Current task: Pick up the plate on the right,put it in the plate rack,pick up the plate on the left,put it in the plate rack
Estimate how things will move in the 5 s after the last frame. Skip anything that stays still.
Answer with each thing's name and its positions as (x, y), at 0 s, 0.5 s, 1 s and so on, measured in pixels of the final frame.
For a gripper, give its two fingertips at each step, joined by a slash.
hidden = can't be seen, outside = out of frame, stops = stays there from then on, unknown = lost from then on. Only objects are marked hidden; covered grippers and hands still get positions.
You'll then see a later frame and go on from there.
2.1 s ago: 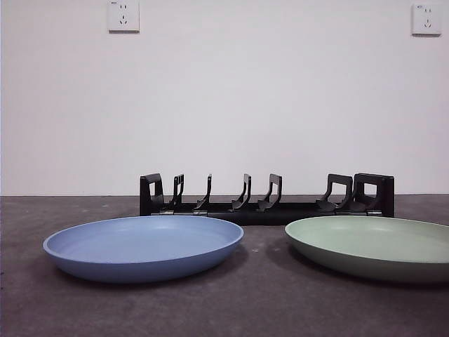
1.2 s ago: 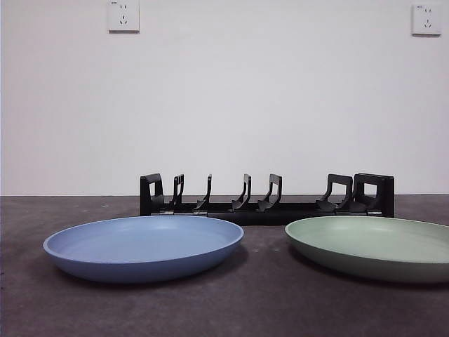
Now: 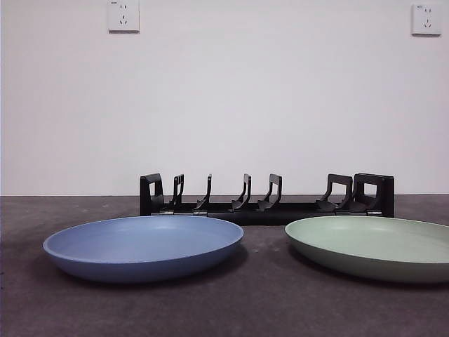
green plate: (379, 249) (379, 249) (379, 249) (379, 249) (379, 249) (378, 248) (372, 247) (367, 168) (353, 81) (338, 65) (333, 51)
left gripper: outside outside outside outside outside outside outside outside outside (218, 59)/(232, 19) (233, 73)/(249, 30)
right gripper: outside outside (443, 86)/(448, 102) (426, 170)/(448, 184) (425, 217)/(448, 230) (435, 237)/(448, 248) (444, 245)/(448, 249) (436, 161)/(441, 164) (425, 71)/(430, 75) (408, 54)/(412, 58) (400, 44)/(404, 49)

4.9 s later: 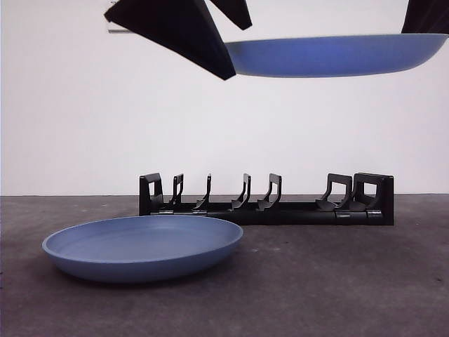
green plate: (334, 55) (330, 42) (322, 35) (273, 61) (270, 56) (217, 49) (207, 105) (200, 142) (199, 159) stops
left gripper: (230, 77)/(248, 28) (242, 64)/(252, 36) (254, 56)/(258, 47) (244, 62)/(248, 56) (261, 45)/(265, 39) (223, 12)/(225, 8) (219, 76)/(220, 72) (214, 118)/(216, 114) (211, 141)/(213, 137) (203, 140)/(215, 133) (196, 128)/(215, 118)
right gripper: (401, 47)/(405, 51) (397, 40)/(400, 47) (390, 44)/(391, 61) (376, 41)/(382, 60) outside outside outside outside outside outside outside

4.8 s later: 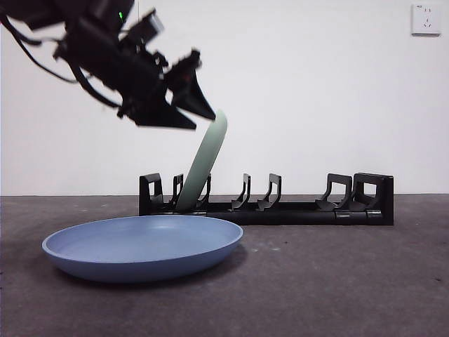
blue plate: (143, 249) (143, 249) (143, 249) (143, 249) (143, 249) (137, 251) (175, 193) (259, 81) (298, 38) (300, 31) (282, 36)
left gripper: (196, 128)/(215, 118) outside outside outside outside outside outside (132, 14)/(149, 0) (190, 47)/(213, 6) (218, 38)/(225, 24) (225, 34)/(228, 27)
right gripper: outside outside (289, 79)/(332, 119) (220, 200)/(267, 225) (215, 233)/(254, 244) (221, 236)/(235, 239) (259, 180)/(264, 181) (337, 72)/(342, 75) (376, 33)/(381, 37) (388, 33)/(393, 39) (363, 28)/(375, 57)

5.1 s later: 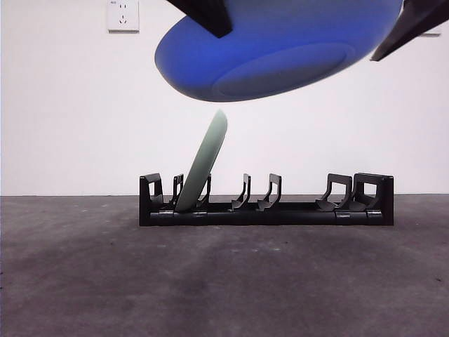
blue plate: (279, 37) (300, 18) (292, 55) (283, 99) (274, 139) (272, 154) (271, 160) stops
left gripper: (225, 34)/(229, 27) outside outside (307, 76)/(308, 73) (297, 119)/(299, 115) (294, 136)/(295, 133) (282, 145)/(300, 140) (283, 97)/(305, 88) outside outside outside

